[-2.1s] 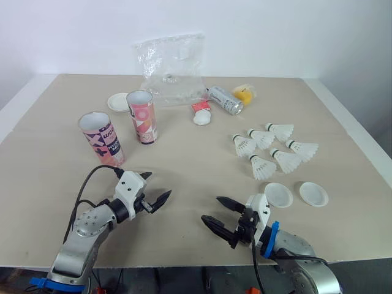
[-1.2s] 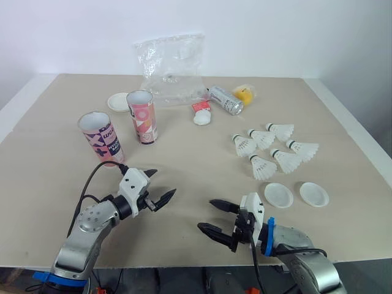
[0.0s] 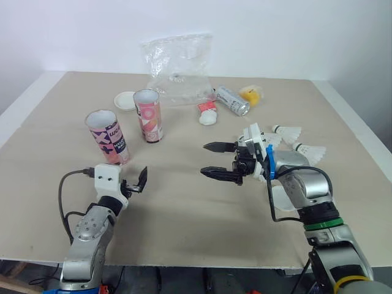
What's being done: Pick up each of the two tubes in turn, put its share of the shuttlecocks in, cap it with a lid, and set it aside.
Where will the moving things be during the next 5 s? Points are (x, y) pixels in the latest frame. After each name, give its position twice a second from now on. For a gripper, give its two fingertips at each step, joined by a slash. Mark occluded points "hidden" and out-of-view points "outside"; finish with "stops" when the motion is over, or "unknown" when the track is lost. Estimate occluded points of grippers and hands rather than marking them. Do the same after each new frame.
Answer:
left gripper: (116, 165)/(146, 166) (92, 163)/(123, 161) (93, 157)/(123, 156) (97, 151)/(127, 153) (103, 145)/(132, 149) (106, 143)/(134, 149) (107, 144)/(134, 149) (107, 142)/(133, 147) (106, 142)/(132, 147) (106, 142)/(131, 147) (111, 146)/(134, 152)

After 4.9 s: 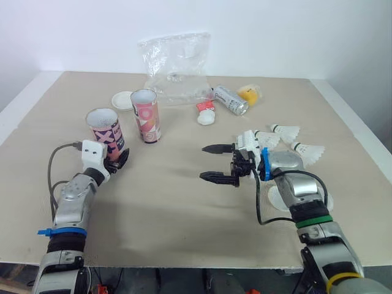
pink and navy patterned tube: (107, 135) (155, 153) (197, 168) (205, 171) (206, 171) (208, 171) (209, 169) (209, 167) (208, 168) (206, 170) (203, 172)
white shuttlecock with green band: (267, 169) hidden (267, 169) (267, 168) (266, 166) (265, 163) (267, 140) (254, 141) (236, 153) (223, 161) (212, 166)
left gripper: (105, 143)/(129, 148) (149, 160)/(162, 172) (188, 174)/(189, 192) (193, 178)/(192, 196) (195, 178)/(194, 196) (196, 179)/(196, 197) (197, 177)/(197, 195) (199, 176)/(199, 195) (198, 177)/(198, 196) (195, 179)/(196, 197) (193, 180)/(193, 198)
right gripper: (202, 149)/(200, 176) (233, 157)/(219, 178) (268, 168)/(242, 177) (271, 170)/(248, 174) (266, 167)/(251, 170) (261, 165)/(254, 166) (267, 147)/(262, 148) (257, 150)/(252, 154) (251, 155)/(242, 160) (258, 150)/(239, 154) (261, 146)/(235, 150)

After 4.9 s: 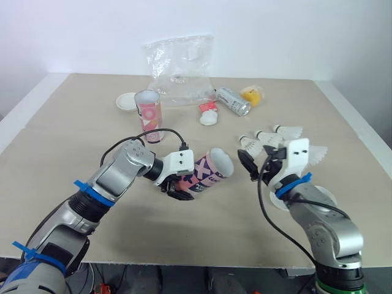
pink and navy patterned tube: (204, 172) (199, 171) (202, 171) (202, 170) (202, 169) (202, 168) (202, 168) (202, 168) (203, 168) (212, 173) (221, 178)
white shuttlecock with green band: (251, 146) (251, 146) (251, 146) hidden hidden hidden (242, 142) (227, 152) (212, 163) (221, 167) (230, 171)
left gripper: (194, 180)/(194, 198) (189, 180)/(189, 198) (191, 181)/(191, 199) (192, 180)/(192, 198) (192, 179)/(193, 198) (192, 179)/(193, 197) (192, 178)/(194, 197) (193, 179)/(194, 197) (194, 179)/(195, 197) (201, 184)/(202, 202) (208, 189)/(209, 207)
right gripper: (263, 146)/(238, 150) (250, 146)/(226, 149) (248, 141)/(228, 143) (238, 140)/(233, 143) (238, 144)/(233, 147) (239, 147)/(234, 151) (240, 151)/(235, 155) (246, 135)/(238, 155) (252, 119)/(241, 155) (280, 143)/(262, 163) (309, 167)/(282, 170)

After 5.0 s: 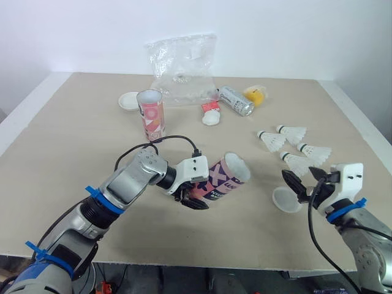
pink and navy patterned tube: (221, 178) (222, 177) (221, 176) (219, 175) (217, 172) (216, 168) stops
white shuttlecock with green band: (230, 171) (231, 170) (230, 170) (228, 169) (225, 166) (224, 162) hidden hidden hidden hidden hidden
white shuttlecock with green band: (296, 164) (296, 164) (294, 162) (296, 158) (286, 143) (257, 142) (236, 157) (228, 162) (228, 162) hidden hidden
left gripper: (208, 189)/(209, 207) (210, 189)/(211, 207) (209, 188)/(211, 206) (208, 186)/(210, 205) (206, 183)/(208, 201) (206, 179)/(208, 197) (207, 178)/(209, 196) (207, 177)/(209, 195) stops
right gripper: (309, 167)/(282, 170) (302, 165)/(275, 166) (293, 163)/(278, 163) (290, 159)/(285, 160) (283, 149)/(279, 151) (258, 151)/(254, 156) (258, 136)/(252, 160) (269, 121)/(259, 150) (248, 144)/(243, 156) (223, 163)/(223, 166) (213, 165)/(214, 168)

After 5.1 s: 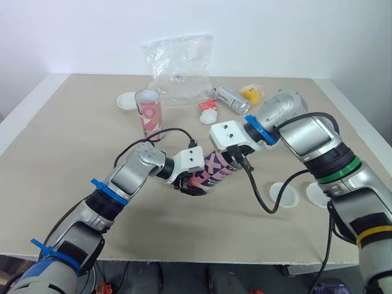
pink and navy patterned tube: (216, 167) (217, 167) (207, 157) (210, 163) (213, 169) (214, 171) (214, 171) (215, 173) (218, 176) stops
white shuttlecock with green band: hidden (225, 162) (210, 148) (212, 154) (215, 160) (216, 162) (216, 162) (217, 165) (220, 168) hidden hidden
round translucent white lid: (284, 195) (287, 197) (290, 199) (291, 200) (291, 200) (291, 200) (291, 201) (281, 177) (250, 154) (229, 159) (224, 162)
left gripper: (205, 175)/(206, 194) (206, 176)/(208, 194) (208, 166)/(214, 183) (213, 171)/(218, 188) (217, 176)/(222, 193) (219, 178)/(224, 196) (219, 178)/(224, 196) (218, 181)/(223, 200) (219, 185)/(224, 204) stops
right gripper: (211, 165)/(213, 168) (224, 152)/(225, 156) (261, 138)/(261, 142) (274, 153)/(271, 164) (286, 168)/(282, 187) (289, 178)/(285, 200) (287, 186)/(285, 194) (276, 162)/(275, 166) (243, 136)/(243, 140) (220, 144)/(221, 149) (216, 147)/(217, 152)

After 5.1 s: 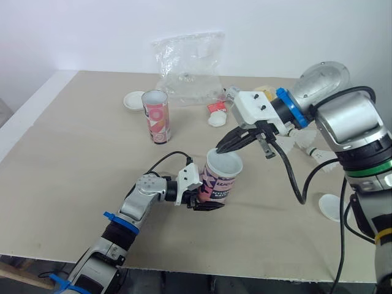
right gripper: (216, 148)/(217, 153) (217, 148)/(218, 153) (217, 145)/(221, 155) (219, 145)/(221, 150) (217, 151)/(218, 155) (214, 159)/(215, 163) (213, 163)/(214, 167) (214, 157)/(215, 161) (226, 148)/(227, 153) (253, 157)/(251, 169) (233, 181)/(231, 209)

